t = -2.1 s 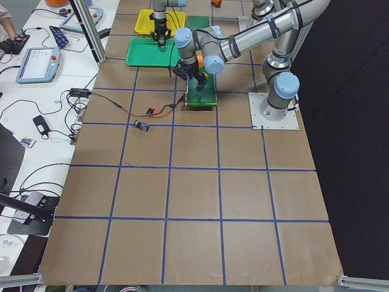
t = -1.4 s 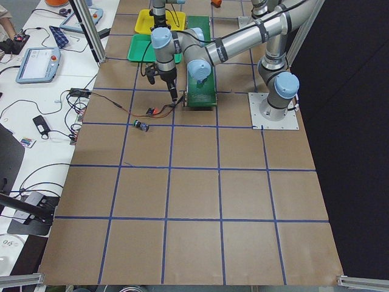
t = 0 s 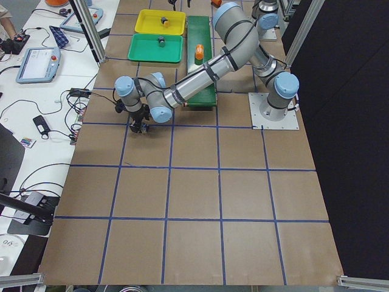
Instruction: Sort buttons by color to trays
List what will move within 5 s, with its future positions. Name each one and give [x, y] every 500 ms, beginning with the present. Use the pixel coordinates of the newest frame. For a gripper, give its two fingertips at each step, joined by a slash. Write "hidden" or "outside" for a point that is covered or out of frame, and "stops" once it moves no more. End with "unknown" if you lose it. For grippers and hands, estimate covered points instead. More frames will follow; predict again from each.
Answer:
green-capped push button: [141, 127] [144, 119] [161, 102] [188, 80] [194, 80] [199, 81] [200, 79] [199, 77] [199, 74] [199, 72] [199, 71]
orange cylinder: [199, 52] [199, 50] [199, 48] [199, 46] hidden hidden [199, 40] hidden hidden hidden hidden
yellow-capped push button: hidden hidden hidden [201, 64] hidden hidden [201, 58] [201, 57] [201, 56] [201, 54] [200, 52]
robot's left gripper: [141, 132]/[148, 120] [146, 126]/[149, 121] [159, 101]/[162, 97] [190, 86]/[194, 83] [200, 82]/[205, 80] [196, 83]/[206, 80] [182, 74]/[197, 69] [171, 71]/[180, 61] [170, 73]/[172, 61] stops
robot's right gripper: [176, 11]/[189, 8] [180, 9]/[194, 6] [182, 9]/[195, 6] [184, 10]/[198, 7] [186, 14]/[200, 11] [186, 18]/[199, 16] [185, 19]/[199, 18] [186, 21]/[201, 21] [189, 25]/[203, 24] [191, 35]/[205, 33] [192, 42]/[206, 39]

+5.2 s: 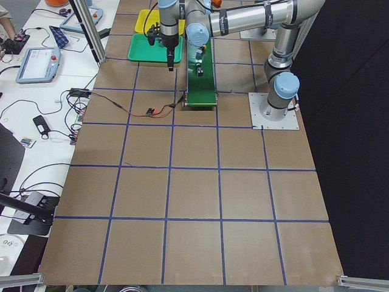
green-capped push button: [199, 70] [199, 68] [199, 66] [199, 63] [199, 61] [199, 59] [199, 57] [199, 56] [199, 54] [198, 52] [198, 50]
robot's left gripper: [172, 71]/[172, 59] [171, 71]/[172, 59] [171, 71]/[172, 59] [171, 71]/[171, 59] [171, 71]/[172, 59] [173, 71]/[175, 60] [173, 65]/[174, 54] [172, 61]/[173, 49] stops
robot's right gripper: [193, 44]/[206, 42] [194, 48]/[207, 45] [197, 49]/[210, 46] [199, 48]/[205, 46] [189, 38]/[195, 37] [174, 28]/[179, 26] [170, 29]/[174, 27] [171, 31]/[175, 28] [170, 29]/[178, 25] [178, 18]/[188, 11] [192, 18]/[204, 12]

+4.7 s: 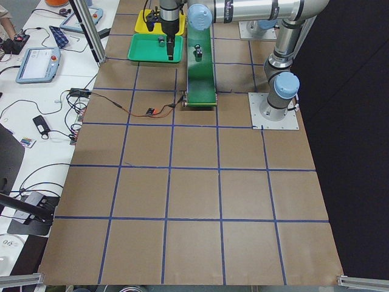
green-capped push button: [198, 51] [198, 49] [198, 48] [198, 46] [198, 44] [198, 42] [198, 41] [198, 39] [193, 34] [184, 31] [173, 39]
robot's right gripper: [183, 15]/[194, 8] [194, 24]/[206, 17] [195, 34]/[208, 29] [197, 40]/[210, 36] [198, 43]/[210, 39] [195, 43]/[208, 39] [194, 41]/[206, 38] [197, 43]/[209, 38] [196, 40]/[201, 38] [182, 33]/[186, 31] [165, 40]/[169, 39]

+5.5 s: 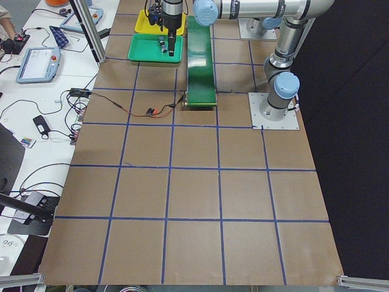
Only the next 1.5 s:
robot's right gripper: [163, 31]/[175, 29] [181, 11]/[191, 4] [194, 1]/outside outside

